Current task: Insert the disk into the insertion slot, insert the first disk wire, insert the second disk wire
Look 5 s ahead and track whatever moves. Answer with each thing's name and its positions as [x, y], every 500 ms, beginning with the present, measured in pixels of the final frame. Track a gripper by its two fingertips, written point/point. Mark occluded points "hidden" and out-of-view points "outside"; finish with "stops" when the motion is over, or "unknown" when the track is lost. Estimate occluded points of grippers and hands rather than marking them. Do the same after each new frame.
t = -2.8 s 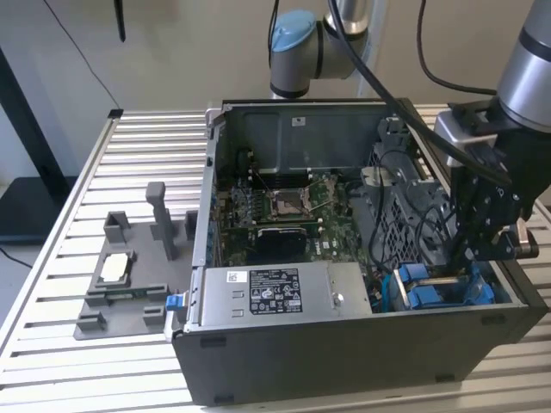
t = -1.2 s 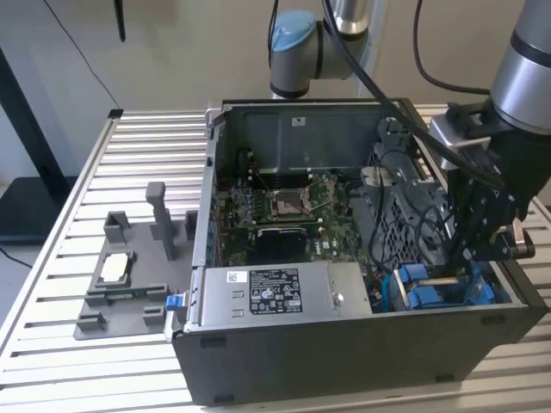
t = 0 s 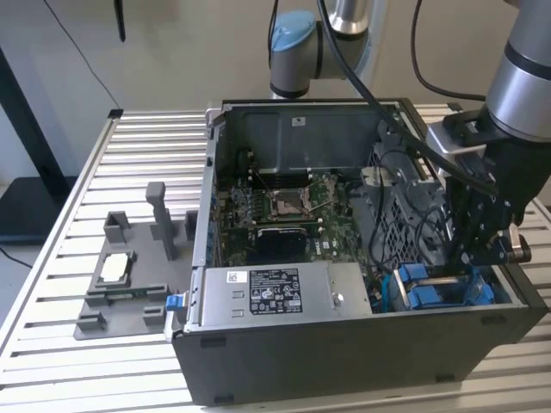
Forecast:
black robot gripper: [449, 275]/[447, 269] [451, 279]/[446, 266] [456, 278]/[446, 257] [459, 269]/[449, 248] [465, 262]/[454, 240] [471, 254]/[459, 233] [477, 246]/[465, 225] [478, 245]/[466, 225] [481, 242]/[469, 223] [486, 236]/[472, 218] [486, 231]/[472, 213]

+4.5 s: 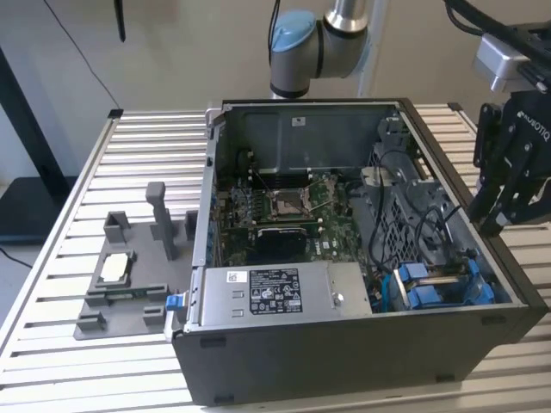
black robot gripper: [486, 236]/[472, 218] [486, 231]/[472, 213] [487, 227]/[473, 208] [487, 222]/[474, 203] [486, 222]/[473, 204] [485, 223]/[472, 204] [484, 223]/[471, 205] [482, 223]/[471, 207] [481, 222]/[472, 209] [479, 221]/[473, 211] [477, 220]/[473, 214]

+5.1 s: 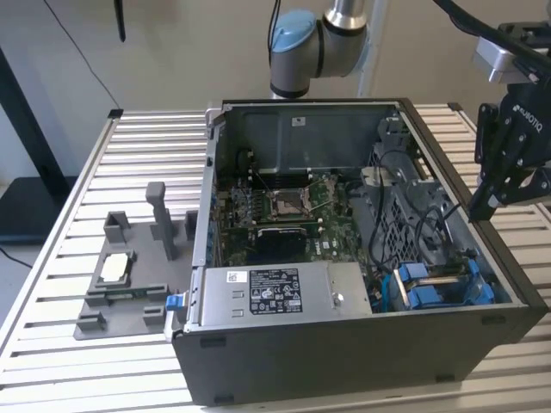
black disk cable: [443, 219] [443, 219] [442, 218] [441, 215] [436, 212] [431, 210] [426, 210] [421, 209] stops
black robot gripper: [477, 220]/[474, 214] [477, 220]/[474, 214] [476, 219]/[473, 213] [475, 216]/[472, 210] [469, 215]/[465, 209] [462, 215]/[458, 209] [454, 215]/[451, 209] [446, 214]/[443, 208] [440, 215]/[437, 209] [440, 217]/[437, 211] [441, 220]/[437, 214]

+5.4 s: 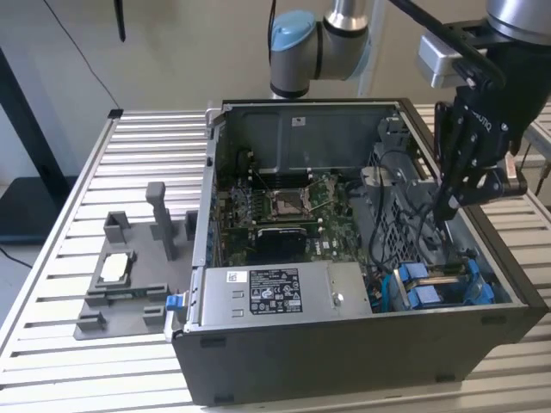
black disk cable: [418, 212] [419, 215] [419, 218] [420, 221] [420, 222] [420, 223] [421, 226] [421, 228] stops
black robot gripper: [441, 222]/[437, 216] [443, 227]/[439, 221] [445, 232]/[441, 226] [447, 237]/[443, 231] [447, 238]/[443, 232] [447, 241]/[443, 235] [447, 246]/[443, 240] [447, 250]/[443, 244] [447, 253]/[443, 247] [446, 256]/[443, 250] [445, 257]/[443, 251]

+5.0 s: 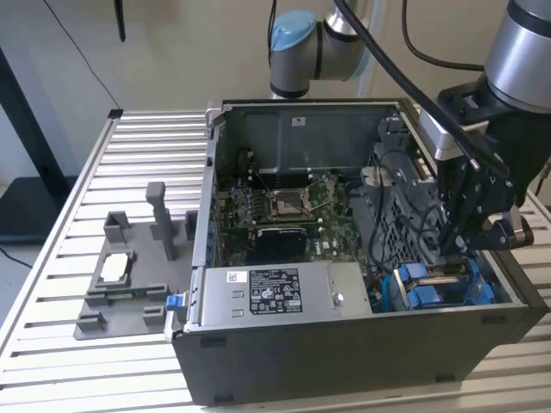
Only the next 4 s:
black robot gripper: [445, 257]/[443, 251] [445, 259]/[442, 253] [444, 260]/[442, 254] [444, 262]/[441, 256] [444, 264]/[441, 258] [443, 266]/[441, 260] stops

